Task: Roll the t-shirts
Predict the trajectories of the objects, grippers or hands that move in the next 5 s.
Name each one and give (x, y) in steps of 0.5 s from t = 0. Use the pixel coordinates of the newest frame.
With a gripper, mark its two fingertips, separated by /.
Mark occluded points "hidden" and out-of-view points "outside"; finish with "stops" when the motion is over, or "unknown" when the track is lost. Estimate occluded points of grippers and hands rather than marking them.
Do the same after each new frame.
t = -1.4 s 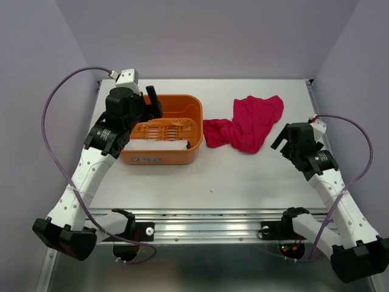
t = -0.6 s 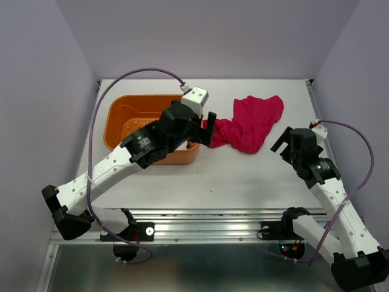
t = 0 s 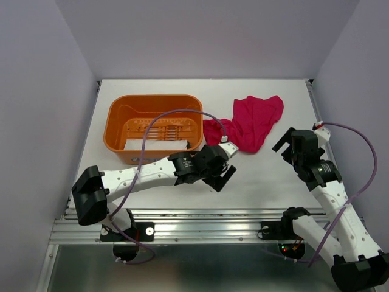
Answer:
red t-shirt: (248, 124) (248, 124) (248, 124) (247, 124) (245, 123) (243, 131) (241, 145) (241, 145) (241, 145) (239, 144) (232, 142)
orange plastic bin: (153, 128) (150, 116) (146, 104) (144, 96) (142, 91) stops
rolled white t-shirt: (156, 145) (152, 132) (149, 119) (147, 110) (145, 104) (144, 100) stops
robot's left gripper: (206, 168)/(222, 182) (176, 153)/(194, 159) (159, 137)/(178, 140) (154, 125)/(172, 127) (143, 117)/(161, 118) (142, 111)/(161, 111) (178, 126)/(198, 127) (192, 138)/(209, 136) (196, 134)/(207, 132) (198, 122)/(198, 122) (196, 109)/(196, 109)
robot's right gripper: (279, 144)/(297, 157) (278, 145)/(296, 157) (268, 146)/(287, 157) (249, 143)/(261, 149) (249, 139)/(249, 139) (243, 145)/(243, 145) (250, 160)/(264, 170) (253, 152)/(268, 161) (254, 151)/(268, 161) (255, 152)/(271, 162) (245, 135)/(259, 143)

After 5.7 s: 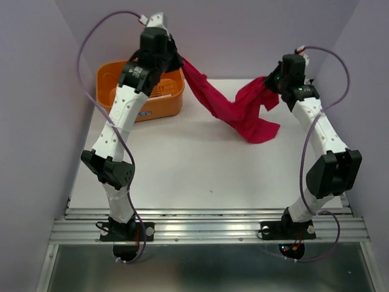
red t-shirt: (238, 106) (239, 91) (234, 144) (234, 144) (234, 144) (235, 143) (239, 134) (250, 108) (234, 131) (232, 139) (232, 139)
robot's left gripper: (181, 58)/(181, 58) (167, 86)/(167, 86) (177, 152)/(177, 152) (173, 150)/(173, 150) (172, 149)/(172, 149) (172, 150)/(172, 150) (177, 135)/(177, 135) (178, 87)/(178, 87) (162, 169)/(177, 165) (165, 155)/(179, 151) (170, 155)/(184, 152)
robot's right gripper: (265, 79)/(265, 79) (284, 112)/(287, 114) (275, 153)/(284, 161) (267, 141)/(276, 146) (266, 134)/(273, 138) (271, 136)/(271, 136) (285, 115)/(285, 115) (314, 83)/(314, 83) (291, 152)/(299, 162) (285, 133)/(293, 144) (286, 144)/(295, 154)

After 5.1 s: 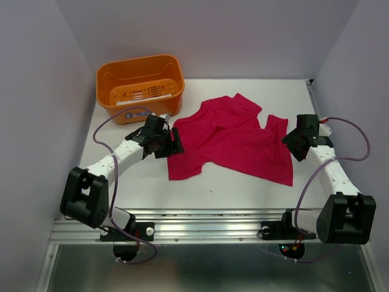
red t-shirt: (232, 139) (232, 139) (232, 139) (232, 139) (232, 139) (232, 139) (232, 139) (232, 139) (233, 137) (239, 134) (241, 132)
robot's left gripper: (171, 155)/(184, 152) (173, 154)/(186, 151) (172, 152)/(185, 149) (161, 130)/(175, 127) (145, 119)/(158, 115) (138, 113)/(151, 108) (157, 133)/(171, 130) (170, 146)/(184, 143) (173, 147)/(187, 144) (177, 140)/(190, 136) (180, 164)/(194, 160)
robot's right gripper: (286, 143)/(295, 154) (284, 148)/(293, 159) (282, 146)/(293, 158) (282, 145)/(293, 157) (281, 145)/(293, 157) (279, 147)/(292, 159) (273, 153)/(285, 164) (268, 130)/(279, 140) (266, 116)/(276, 125) (274, 105)/(283, 115) (275, 102)/(287, 113)

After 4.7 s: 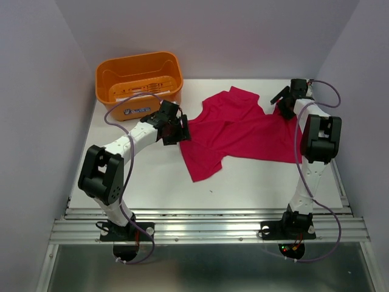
red t-shirt: (241, 132) (241, 132) (242, 131) (244, 128) (244, 127) (244, 127) (243, 126) (241, 112) (239, 133) stops
robot's left gripper: (177, 143)/(191, 140) (182, 173)/(196, 169) (195, 176)/(204, 173) (195, 159)/(195, 159) (191, 141)/(191, 141) (189, 140)/(189, 140) (188, 139)/(188, 139) (185, 91)/(185, 91) (169, 148)/(184, 145) (164, 167)/(176, 164) (172, 172)/(184, 168)
robot's right gripper: (273, 104)/(283, 115) (277, 106)/(288, 118) (275, 124)/(288, 135) (275, 142)/(288, 155) (275, 161)/(286, 175) (287, 158)/(293, 168) (290, 159)/(290, 159) (312, 102)/(312, 102) (296, 147)/(304, 158) (295, 149)/(303, 160) (292, 151)/(300, 162)

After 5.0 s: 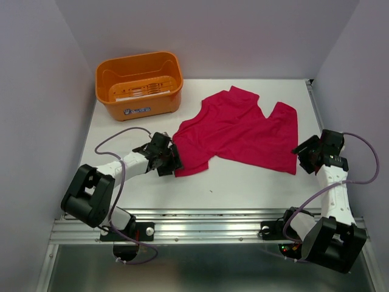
red t-shirt: (239, 133) (240, 132) (243, 130) (243, 129) (244, 127) (243, 130) (243, 131) (244, 130) (238, 115) (244, 107) (222, 115)
robot's left gripper: (173, 172)/(184, 168) (188, 165)/(188, 165) (193, 141)/(193, 141) (196, 132)/(196, 132) (193, 132)/(193, 132) (188, 150)/(188, 150) (189, 149)/(189, 149) (190, 145)/(190, 145) (190, 98)/(190, 98) (166, 58)/(166, 58) (107, 38)/(107, 38)
robot's right gripper: (292, 151)/(300, 162) (289, 154)/(298, 167) (283, 169)/(288, 180) (289, 164)/(289, 164) (299, 147)/(299, 147) (291, 162)/(294, 168) (284, 173)/(288, 182) (286, 170)/(286, 170) (311, 121)/(311, 121) (339, 89)/(339, 89) (382, 81)/(382, 81)

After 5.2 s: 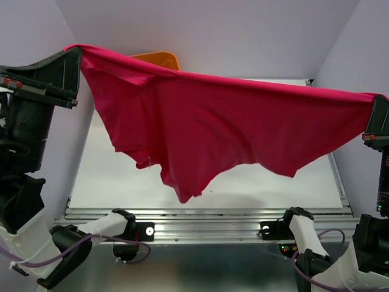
red t-shirt: (210, 119) (231, 152) (229, 159) (230, 157) (238, 150) (239, 147) (239, 151) (238, 154) (238, 158) stops
robot's left gripper: (82, 42)/(82, 42) (157, 50)/(157, 50) (194, 86)/(194, 86) (200, 83)/(200, 83) (202, 85)/(202, 85) (201, 84)/(201, 84) (198, 95)/(198, 95) (192, 117)/(192, 117) (190, 130)/(190, 130) (191, 134)/(191, 134) (194, 137)/(194, 137)
robot's right gripper: (388, 91)/(388, 91) (345, 117)/(345, 117) (306, 142)/(306, 142) (306, 138)/(306, 138) (310, 126)/(310, 126) (310, 121)/(310, 121) (309, 127)/(309, 127) (304, 140)/(304, 140) (303, 142)/(303, 142) (300, 148)/(300, 148) (300, 148)/(300, 148)

